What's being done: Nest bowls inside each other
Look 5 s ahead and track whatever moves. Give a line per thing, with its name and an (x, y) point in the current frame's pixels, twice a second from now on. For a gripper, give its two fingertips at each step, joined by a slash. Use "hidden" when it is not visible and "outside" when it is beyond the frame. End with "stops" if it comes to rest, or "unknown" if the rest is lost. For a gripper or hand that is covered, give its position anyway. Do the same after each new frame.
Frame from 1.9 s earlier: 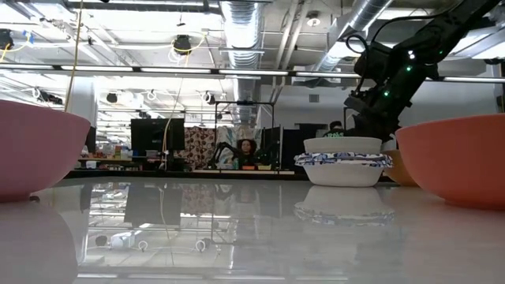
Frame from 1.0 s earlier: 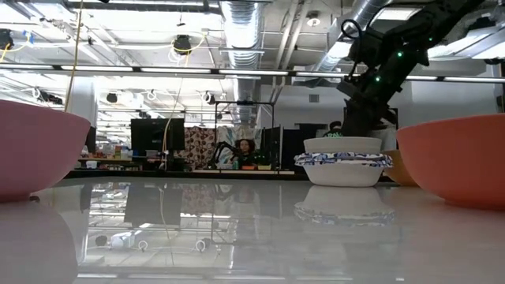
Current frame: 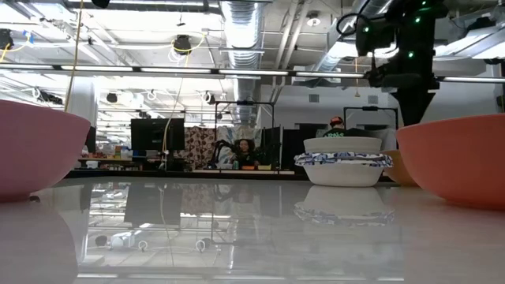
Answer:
tan bowl: (412, 167) (412, 167) (412, 167) (412, 167) (411, 165) (407, 156) (397, 140) (379, 118) (353, 100) (328, 88) (328, 87)
robot's left gripper: outside outside outside outside outside outside outside outside outside outside (143, 2)/outside
robot's right gripper: (411, 128)/(415, 126) (421, 124)/(422, 123) (414, 139)/(414, 138) (422, 160)/(422, 157) (424, 163)/(424, 162) (420, 158)/(420, 158) (392, 137)/(392, 137) (369, 114)/(369, 113) (346, 96)/(346, 96) (328, 84)/(328, 84) (341, 85)/(341, 85)

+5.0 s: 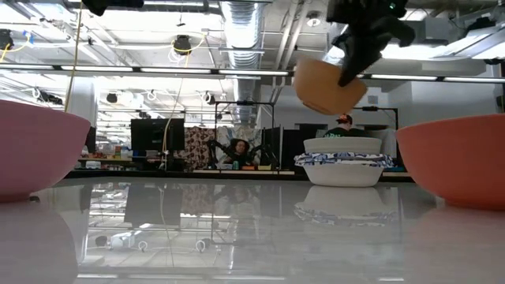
tan bowl: (328, 87) (340, 105) (346, 119) (345, 128) (341, 131) (339, 132) (342, 136) (342, 136) (342, 136) (350, 145) (350, 145)
robot's left gripper: (143, 2)/outside (141, 7)/outside (140, 11)/outside (142, 22)/(135, 13) (145, 28)/(140, 20) stops
robot's right gripper: (341, 85)/(341, 85) (356, 93)/(355, 93) (358, 117)/(357, 117) (354, 123)/(354, 124) (353, 124)/(352, 124) (350, 124)/(349, 124) (352, 131)/(352, 131) (352, 131)/(352, 131) (353, 131)/(352, 131) (360, 141)/(360, 141) (358, 141)/(357, 141)

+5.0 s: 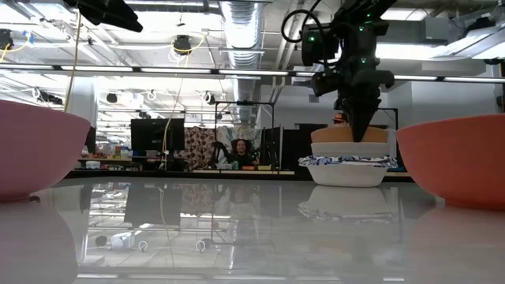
robot's left gripper: (143, 26)/(138, 18) (142, 27)/(137, 19) (142, 27)/(137, 20) (142, 28)/(137, 19) (144, 33)/(140, 27) stops
robot's right gripper: (358, 141)/(357, 141) (351, 134)/(349, 135) (355, 116)/(352, 118) (368, 105)/(368, 105) (362, 124)/(362, 123) (359, 118)/(359, 118) (412, 99)/(412, 99) (475, 99)/(477, 102) (466, 101)/(472, 108) (466, 124)/(470, 131) (475, 149)/(478, 154)

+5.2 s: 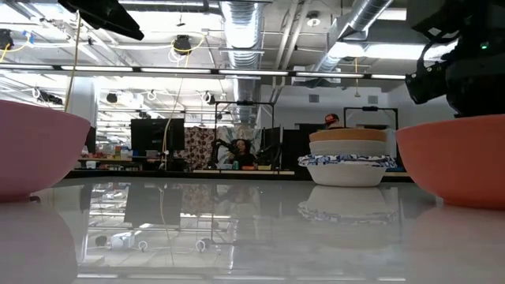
coral red bowl: (484, 159) (483, 160) (473, 155) (431, 99) (396, 92) (365, 86) (354, 90) (353, 102) (352, 114) (352, 126) (349, 126)
robot's right gripper: (478, 158)/(480, 161) (478, 158)/(478, 159) (463, 152)/(464, 152) (418, 118)/(418, 118) (395, 107)/(395, 107) (371, 92)/(371, 92) (369, 97)/(370, 97) (372, 100)/(373, 101) (371, 115)/(371, 116) (374, 125)/(374, 125) (370, 125)/(371, 125)

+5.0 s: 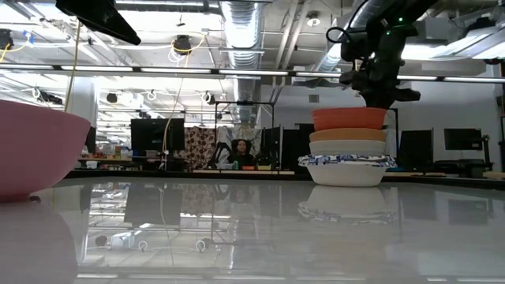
coral red bowl: (349, 126) (348, 138) (347, 140) stops
robot's left gripper: (141, 39)/(136, 34) (141, 39)/(136, 34) (141, 39)/(136, 34) (141, 39)/(136, 34) (140, 40)/(136, 36) (140, 40)/(136, 36) (140, 41)/(135, 36) (140, 41)/(136, 36) (140, 41)/(136, 36) (141, 42)/(137, 38) (149, 31)/(143, 27)
robot's right gripper: (370, 125)/(371, 125) (371, 141)/(371, 141) (368, 140)/(372, 140) (363, 138)/(371, 140) (363, 117)/(371, 119) (369, 116)/(371, 117) (372, 123)/(374, 123) (373, 120)/(375, 120) (435, 91)/(437, 91) outside outside

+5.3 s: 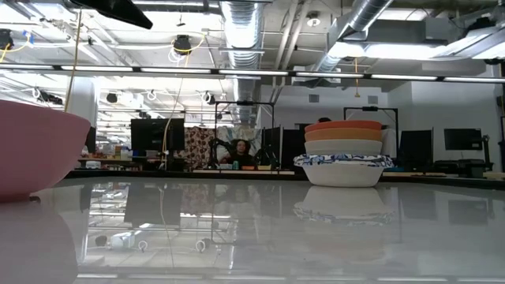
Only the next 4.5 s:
blue bowl: hidden hidden hidden hidden hidden hidden hidden hidden (502, 136) (431, 118)
robot's left gripper: (152, 22)/(145, 19) (157, 11)/(148, 7) (157, 10)/(148, 6) (157, 10)/(148, 6) (156, 12)/(146, 7) stops
robot's right gripper: outside outside outside outside outside outside outside outside outside (434, 128)/(434, 128)

